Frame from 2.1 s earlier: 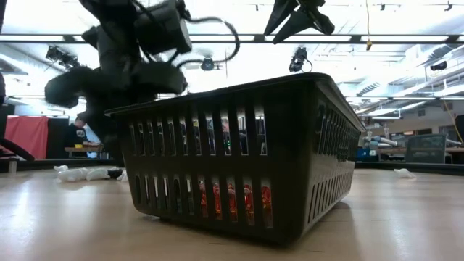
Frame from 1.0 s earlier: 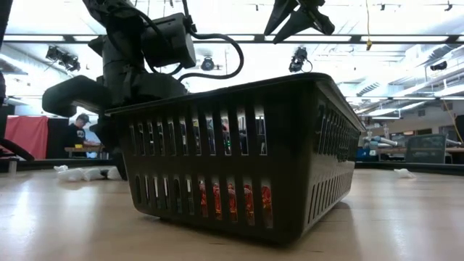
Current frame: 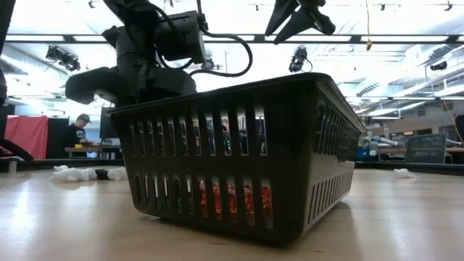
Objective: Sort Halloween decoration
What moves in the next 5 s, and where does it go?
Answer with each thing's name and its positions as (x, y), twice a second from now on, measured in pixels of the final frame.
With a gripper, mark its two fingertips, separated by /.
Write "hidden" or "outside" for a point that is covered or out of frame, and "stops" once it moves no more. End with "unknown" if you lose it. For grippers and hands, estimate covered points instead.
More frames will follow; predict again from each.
white ghost decoration: (74, 175) (74, 175) (74, 175) (76, 175) (86, 175) (95, 175) (103, 175) stops
robot's left gripper: (139, 164)/(139, 164) (154, 151)/(146, 148) (107, 143)/(92, 138) (74, 158)/(53, 155) (87, 170)/(57, 174) (79, 178)/(57, 182) (77, 179)/(58, 182) (86, 174)/(69, 178) (99, 168)/(85, 171) (101, 176)/(86, 177) (99, 177)/(90, 178)

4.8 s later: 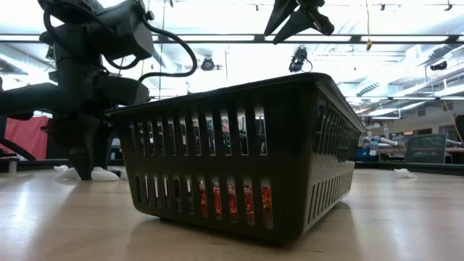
robot's left gripper: (98, 177)/(87, 179) (98, 178)/(90, 179) (97, 176)/(92, 177) (96, 169)/(91, 169) (139, 134)/(138, 133) (173, 124)/(173, 123) (168, 156)/(170, 155) (173, 155)/(177, 154) (179, 121)/(182, 117) (150, 102)/(152, 95) (121, 107)/(122, 99)
robot's right gripper: (266, 36)/(273, 43) (266, 36)/(273, 43) (266, 36)/(273, 43) (266, 36)/(273, 43) (266, 36)/(273, 44) (266, 40)/(273, 47) (265, 46)/(272, 53) (264, 48)/(271, 54) (267, 53)/(273, 59) (265, 91)/(271, 98) (265, 135)/(270, 141)

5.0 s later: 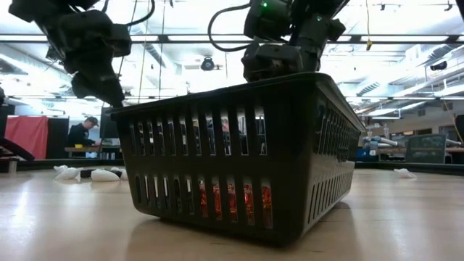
robot's left gripper: (121, 107)/(122, 99) (125, 109)/(124, 99) (101, 121)/(100, 109) (105, 123)/(106, 111) (106, 124)/(107, 113) (106, 124)/(107, 113) (106, 124)/(107, 113) (106, 124)/(107, 113) (106, 124)/(107, 113) (107, 123)/(108, 112) (109, 121)/(110, 109)
robot's right gripper: (265, 135)/(270, 141) (276, 148)/(276, 152) (281, 153)/(278, 156) (280, 171)/(278, 170) (275, 181)/(273, 180) (274, 181)/(274, 181) (272, 181)/(272, 181) (265, 167)/(265, 167) (241, 139)/(241, 139) (209, 112)/(209, 112) (179, 135)/(179, 135)

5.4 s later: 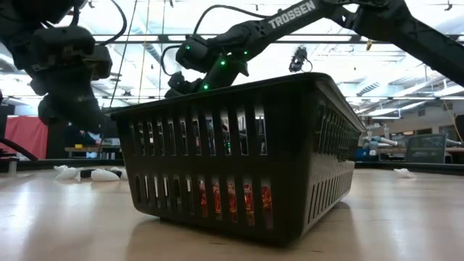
robot's left gripper: (98, 131)/(101, 121) (78, 128)/(79, 123) (66, 131)/(64, 122) (59, 143)/(62, 136) (109, 149)/(112, 144) (114, 170)/(113, 174) (93, 178)/(91, 182) (94, 177)/(93, 179) (112, 167)/(112, 168) (139, 141)/(139, 141) (171, 127)/(172, 127)
robot's right gripper: (176, 143)/(178, 143) (183, 99)/(186, 101) (201, 71)/(204, 74) (230, 58)/(233, 60) (232, 55)/(233, 58) (232, 57)/(233, 61) (225, 50)/(226, 54) (226, 49)/(227, 53) (241, 56)/(242, 59) (247, 54)/(248, 56) (247, 53)/(248, 56)

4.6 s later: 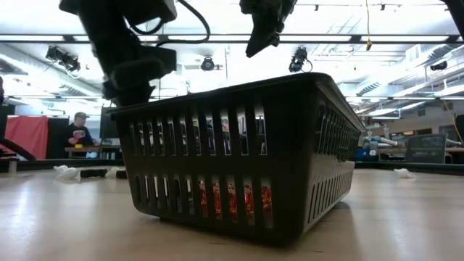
robot's left gripper: (149, 133)/(149, 133) (174, 128)/(174, 128) (171, 146)/(171, 147) (171, 158)/(172, 157) (179, 147)/(184, 145) (180, 133)/(182, 130) (170, 134)/(168, 133) (154, 161)/(154, 161) (140, 175)/(139, 174) (138, 180)/(138, 180) (148, 176)/(149, 176)
robot's right gripper: (247, 53)/(248, 56) (247, 53)/(248, 56) (246, 53)/(247, 56) (245, 53)/(246, 56) (242, 51)/(243, 54) (251, 41)/(252, 45) (244, 40)/(245, 44) stops

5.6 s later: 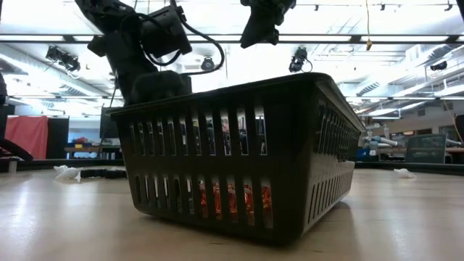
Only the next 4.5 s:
robot's left gripper: (166, 156)/(168, 154) (179, 133)/(182, 132) (170, 149)/(174, 148) (164, 158)/(172, 156) (175, 144)/(185, 141) (161, 119)/(165, 115) (147, 117)/(148, 112) (134, 164)/(131, 164) (121, 180)/(120, 181) (131, 173)/(131, 173)

